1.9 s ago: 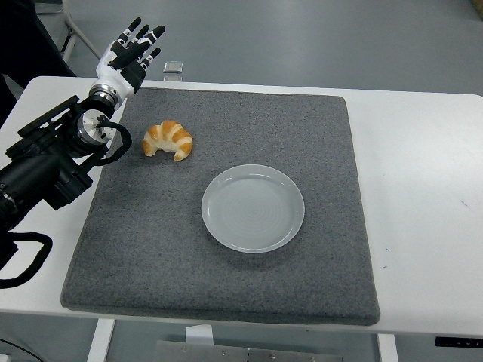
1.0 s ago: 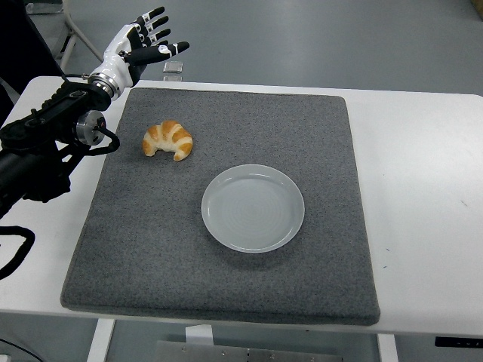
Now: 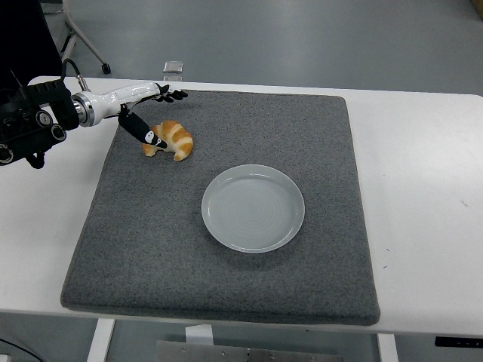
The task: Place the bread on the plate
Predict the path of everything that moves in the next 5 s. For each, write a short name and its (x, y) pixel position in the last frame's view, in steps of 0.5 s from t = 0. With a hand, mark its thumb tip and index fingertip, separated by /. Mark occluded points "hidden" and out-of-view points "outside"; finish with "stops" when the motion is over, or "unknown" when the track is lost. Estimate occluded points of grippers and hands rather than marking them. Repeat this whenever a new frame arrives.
golden croissant: (168, 140) (168, 140) (168, 140) (171, 139) (174, 135) (175, 127) (176, 89) (176, 35) (219, 29) (273, 85) (278, 143)
black and white robot hand: (166, 146)/(186, 95) (167, 155)/(189, 106) (171, 157)/(192, 110) (175, 157)/(198, 117) (179, 152)/(197, 125) (180, 142)/(195, 121) (181, 106)/(197, 86) (181, 54)/(200, 31) (221, 50)/(247, 26) (271, 104)/(307, 86) (274, 160)/(311, 149)

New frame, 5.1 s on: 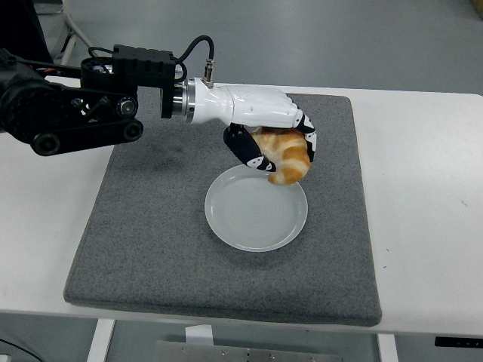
golden croissant: (279, 153) (269, 185) (270, 205) (266, 210) (263, 216) (265, 214) (268, 208) (260, 211) stops
black and white robot hand: (275, 169)/(312, 160) (264, 198)/(295, 191) (265, 216)/(294, 210) (261, 220)/(291, 216) (257, 227)/(286, 222) (259, 227)/(303, 213) (259, 213)/(318, 179) (290, 153)/(334, 89) (287, 84)/(300, 7) (237, 32)/(219, 0) (178, 1)/(142, 0)

